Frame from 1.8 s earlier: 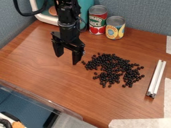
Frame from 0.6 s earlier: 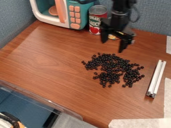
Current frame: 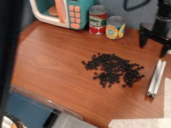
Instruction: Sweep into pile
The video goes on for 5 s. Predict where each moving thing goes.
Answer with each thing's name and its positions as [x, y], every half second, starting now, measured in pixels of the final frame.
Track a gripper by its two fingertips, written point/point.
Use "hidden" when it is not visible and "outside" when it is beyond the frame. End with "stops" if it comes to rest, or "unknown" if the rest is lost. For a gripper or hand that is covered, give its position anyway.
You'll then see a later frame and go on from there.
silver aluminum bar: [157, 79] [157, 79] [157, 79] [157, 79] [157, 79] [157, 79] [157, 79] [157, 79] [159, 79] [153, 79] [144, 79]
black robot gripper: [142, 48]/[161, 57] [153, 59]/[169, 69] [157, 70]/[170, 80] [159, 69]/[170, 79] [160, 61]/[170, 70] [151, 70]/[169, 79] [147, 75]/[168, 85] [149, 76]/[168, 84] [154, 77]/[167, 83] [149, 78]/[159, 83] [140, 78]/[150, 83]

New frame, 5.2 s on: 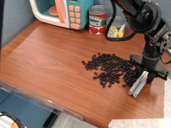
silver aluminum bar: [143, 79] [128, 79] [112, 79] [103, 76] [121, 62] [143, 58] [148, 62] [141, 63] [125, 64] [111, 68] [109, 66]
black beans: [113, 69] [109, 69] [104, 68] [101, 68] [101, 68] [101, 68] [101, 68] [101, 68] [99, 69] [95, 69] [92, 70]
black robot gripper: [139, 78]/[149, 83] [123, 79]/[133, 83] [108, 79]/[118, 83] [99, 76]/[109, 80] [117, 61]/[126, 66] [139, 57]/[148, 62] [143, 63]/[154, 67] [136, 64]/[146, 66] [120, 64]/[130, 66] [106, 69]/[116, 71] [104, 66]/[114, 68]

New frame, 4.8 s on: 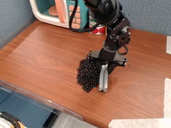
silver aluminum bar: [104, 72] [115, 57] [124, 61] [114, 79] [105, 96] [101, 93] [92, 84] [88, 73] [91, 65] [116, 66] [130, 67]
black beans: [92, 70] [92, 70] [92, 70] [92, 70] [92, 70] [92, 69] [91, 67] [89, 66] stops
black robot gripper: [99, 72]/[110, 74] [110, 57]/[120, 60] [119, 61]/[129, 66] [112, 78]/[120, 83] [104, 95]/[110, 101] [101, 92]/[104, 99] [93, 83]/[95, 89] [89, 72]/[92, 78] [93, 64]/[96, 71] [114, 65]/[120, 71] [127, 67]/[135, 72]

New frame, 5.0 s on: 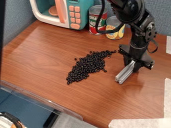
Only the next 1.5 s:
silver aluminum bar: [130, 67] [134, 63] [122, 59] [111, 58]
black robot gripper: [127, 67]/[135, 72] [129, 63]/[139, 66] [117, 59]/[127, 61] [106, 59]/[116, 60]

